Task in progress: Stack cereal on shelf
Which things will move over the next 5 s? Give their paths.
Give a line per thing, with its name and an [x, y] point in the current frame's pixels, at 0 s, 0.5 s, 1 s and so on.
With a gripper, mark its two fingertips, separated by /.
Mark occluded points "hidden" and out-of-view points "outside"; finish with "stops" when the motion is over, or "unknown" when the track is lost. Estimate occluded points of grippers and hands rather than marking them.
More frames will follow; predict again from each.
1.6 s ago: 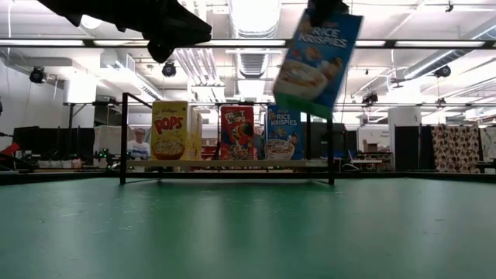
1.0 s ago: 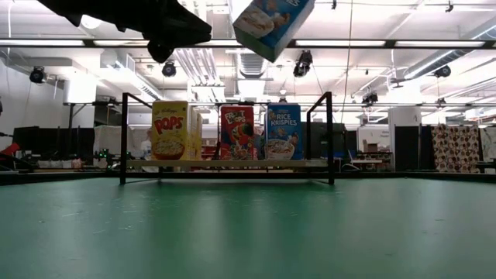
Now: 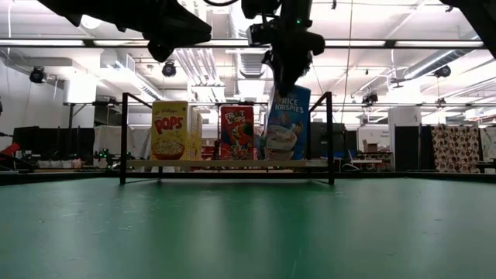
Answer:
robot's right gripper: [283, 96]/[278, 97] [283, 99]/[279, 100] [284, 109]/[280, 109] [279, 107]/[276, 107] [280, 107]/[277, 107] [279, 107]/[276, 107] [279, 104]/[275, 104] [275, 90]/[272, 91] [267, 74]/[265, 76] [259, 69]/[258, 71] [265, 91]/[265, 91]

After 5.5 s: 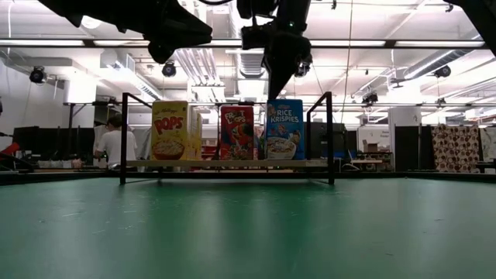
robot's left gripper: [209, 38]/[210, 32] [209, 38]/[210, 32] [209, 38]/[210, 32] [209, 38]/[210, 32] [227, 37]/[228, 31] [251, 55]/[253, 52] [256, 85]/[256, 85] [258, 107]/[258, 107] [262, 115]/[262, 115] stops
robot's right gripper: [271, 100]/[271, 101] [272, 102]/[272, 102] [273, 103]/[273, 103] [266, 89]/[266, 89] [273, 62]/[273, 63] [280, 68]/[280, 68] [287, 81]/[287, 82] [295, 95]/[295, 95] [298, 100]/[298, 100] [296, 96]/[296, 96] [295, 95]/[296, 95]

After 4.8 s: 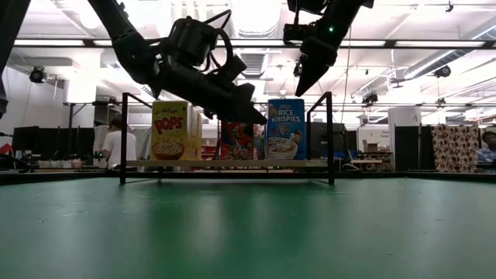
red Froot Loops box: hidden hidden hidden hidden hidden hidden hidden hidden hidden [276, 44] [242, 67]
robot's left gripper: [262, 117]/[262, 117] [259, 118]/[259, 118] [261, 105]/[261, 105] [234, 15]/[234, 15] outside outside outside outside outside outside outside
robot's right gripper: [296, 96]/[296, 96] [295, 93]/[296, 93] [294, 83]/[294, 83] [349, 37]/[349, 40] outside outside outside outside [484, 23]/[482, 45] [278, 9]/[281, 25] [251, 52]/[253, 56]

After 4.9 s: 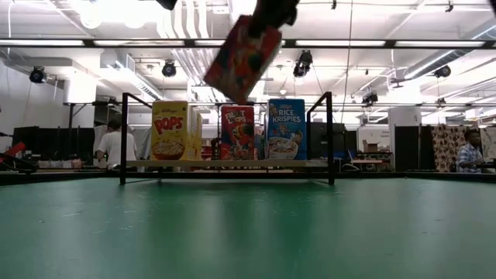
red Froot Loops box: [243, 59] [237, 101] [243, 107] [236, 119] [222, 127] [219, 129] [219, 129] [224, 129] [230, 129] stops
robot's left gripper: outside outside outside outside outside [188, 7]/[188, 7] [185, 18]/[185, 18] [184, 18]/[184, 18] [185, 18]/[185, 18] [186, 22]/[186, 22] [186, 22]/[186, 22]
robot's right gripper: [252, 38]/[254, 44] [242, 82]/[242, 83] [247, 90]/[246, 90] [242, 105]/[241, 105] [234, 104]/[233, 103] [235, 85]/[235, 85] [214, 81]/[214, 81] [217, 103]/[217, 103] [224, 88]/[224, 88] [229, 94]/[229, 94] [231, 106]/[231, 106]

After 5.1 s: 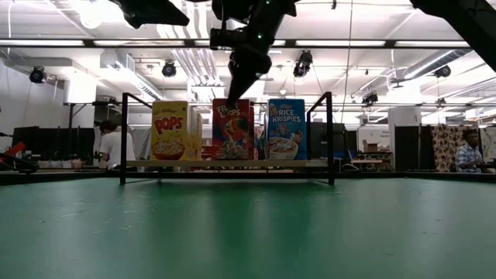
robot's right gripper: [230, 105]/[230, 105] [218, 108]/[218, 108] [226, 112]/[226, 112] [221, 111]/[221, 111] [217, 109]/[217, 109] [221, 81]/[221, 81] [240, 96]/[240, 96] [239, 106]/[239, 106] [237, 105]/[238, 105] [237, 98]/[237, 98] [237, 100]/[237, 100]

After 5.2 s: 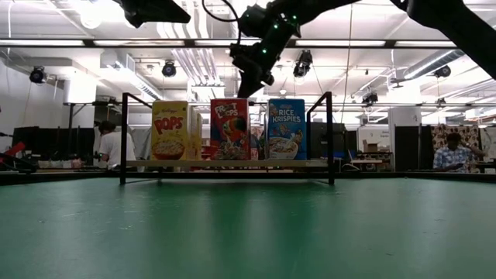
robot's right gripper: [238, 100]/[238, 100] [237, 110]/[237, 110] [238, 114]/[238, 114] [235, 105]/[235, 105] [235, 114]/[235, 114] [235, 114]/[235, 114] [236, 108]/[237, 108] [252, 105]/[253, 105] [251, 106]/[251, 106] [248, 107]/[248, 107] [247, 102]/[247, 102]

